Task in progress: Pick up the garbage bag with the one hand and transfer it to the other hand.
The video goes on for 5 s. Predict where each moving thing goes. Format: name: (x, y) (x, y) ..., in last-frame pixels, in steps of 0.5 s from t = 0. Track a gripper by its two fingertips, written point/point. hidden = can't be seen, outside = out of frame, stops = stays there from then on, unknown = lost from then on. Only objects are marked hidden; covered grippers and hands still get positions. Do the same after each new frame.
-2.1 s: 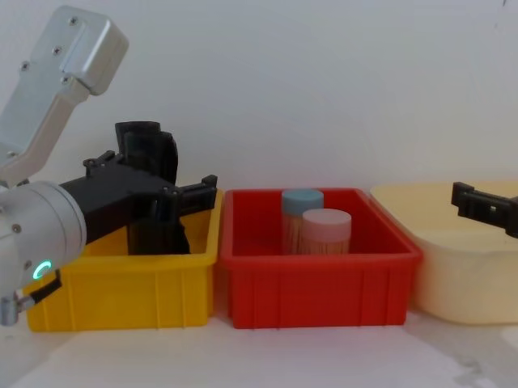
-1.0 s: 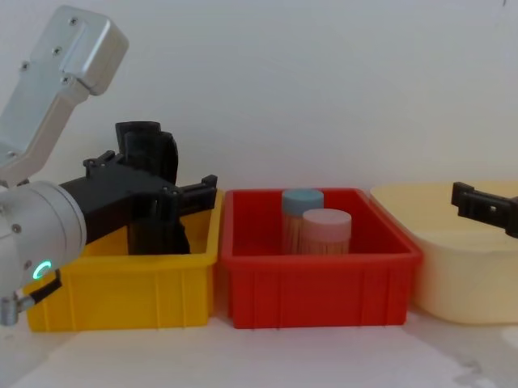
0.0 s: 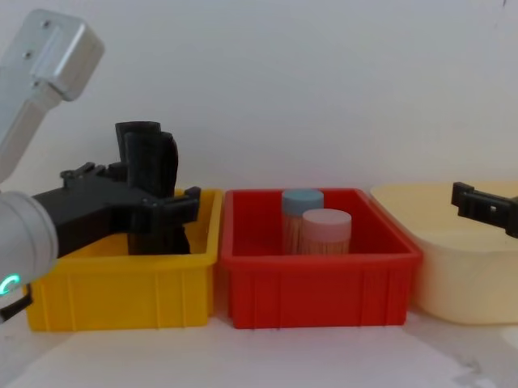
black garbage bag roll: (154, 214) (154, 214) (154, 214) (155, 214) (159, 211) (159, 203) (167, 151) (196, 108) (239, 101) (257, 109) (260, 109)
robot's left gripper: (130, 168)/(199, 195) (107, 179)/(175, 203) (126, 184)/(185, 208) (149, 180)/(201, 203) (166, 181)/(196, 195) (170, 173)/(194, 185) (173, 124)/(197, 134) (205, 78)/(229, 87) (259, 80)/(282, 89) (273, 87)/(295, 99) (277, 88)/(298, 100)
robot's right gripper: (457, 190)/outside (457, 190)/outside (457, 190)/outside (457, 190)/outside (457, 190)/outside (457, 190)/outside (457, 190)/outside (457, 190)/outside (457, 190)/outside (457, 189)/outside (423, 165)/(494, 155)

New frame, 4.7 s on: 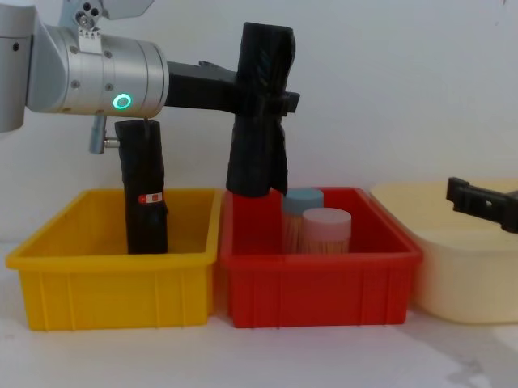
black garbage bag roll: (259, 109) (261, 109) (261, 109) (261, 109) (261, 109) (261, 109) (261, 109) (261, 109) (261, 109) (262, 109) (287, 102)
robot's left gripper: (275, 87)/(297, 99) (277, 88)/(298, 100) (278, 88)/(299, 100) (278, 88)/(299, 100) (278, 88)/(299, 100) (278, 88)/(299, 100) (278, 88)/(299, 100) (278, 88)/(299, 100) (278, 88)/(299, 100) (275, 86)/(303, 102) (265, 80)/(313, 108)
robot's right gripper: (452, 185)/outside (392, 147)/(460, 139) (301, 119)/(365, 112) (248, 132)/(308, 123) (227, 160)/(285, 148) (222, 168)/(277, 156) (221, 160)/(276, 149) (214, 154)/(269, 144) (221, 150)/(255, 143) (224, 149)/(251, 143) (236, 149)/(264, 144)

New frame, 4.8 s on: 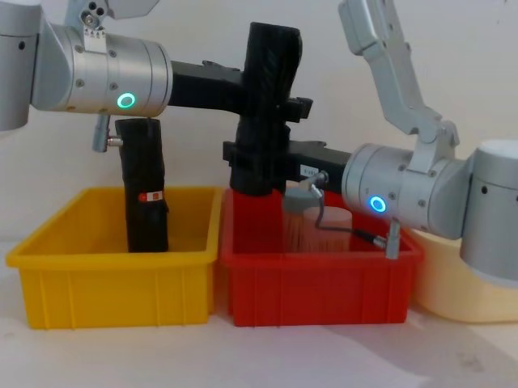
black garbage bag roll: (264, 108) (322, 93) (381, 78) (439, 66) (478, 121) (490, 208) (493, 209) stops
robot's right gripper: (226, 148)/(254, 143) (269, 149)/(296, 144) (335, 143)/(362, 137) (403, 101)/(432, 95) (445, 118)/(474, 111) (444, 148)/(492, 132) (445, 155)/(497, 136) (477, 145)/outside outside outside (476, 144)/outside

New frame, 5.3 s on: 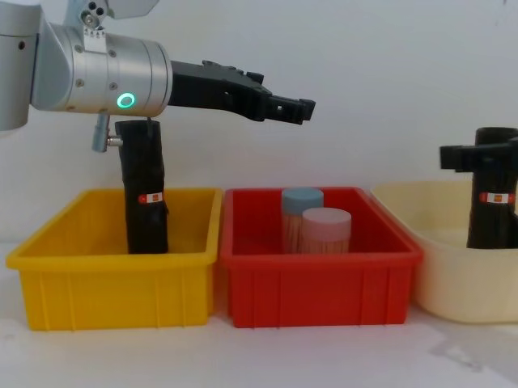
pink-lidded toothpick jar: (325, 251) (325, 251) (325, 251) (325, 251) (325, 251) (325, 251) (325, 251) (327, 250) (329, 241) (345, 190) (380, 114)
robot's right gripper: (443, 156)/(503, 140) (393, 170)/(449, 153) (346, 194)/(397, 173) (318, 218)/(368, 195) (300, 233)/(348, 208) (298, 230)/(346, 205) (295, 228)/(343, 203) (301, 222)/(334, 206) (302, 221)/(334, 204) (319, 161)/(353, 147) (358, 76)/(396, 65)

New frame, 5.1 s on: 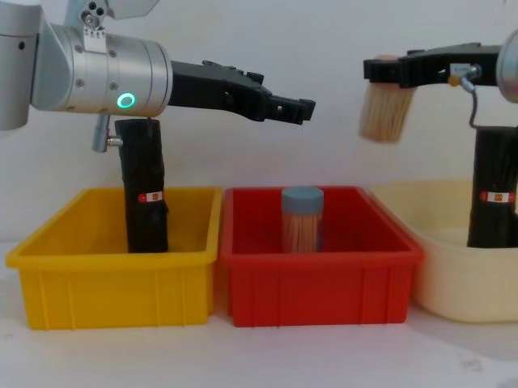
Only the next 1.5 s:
pink-lidded toothpick jar: (388, 99) (419, 116) (443, 147) (441, 228)
robot's right gripper: (366, 67)/(404, 57) (396, 85)/(434, 72) (416, 121)/(453, 104) (410, 139)/(459, 115)

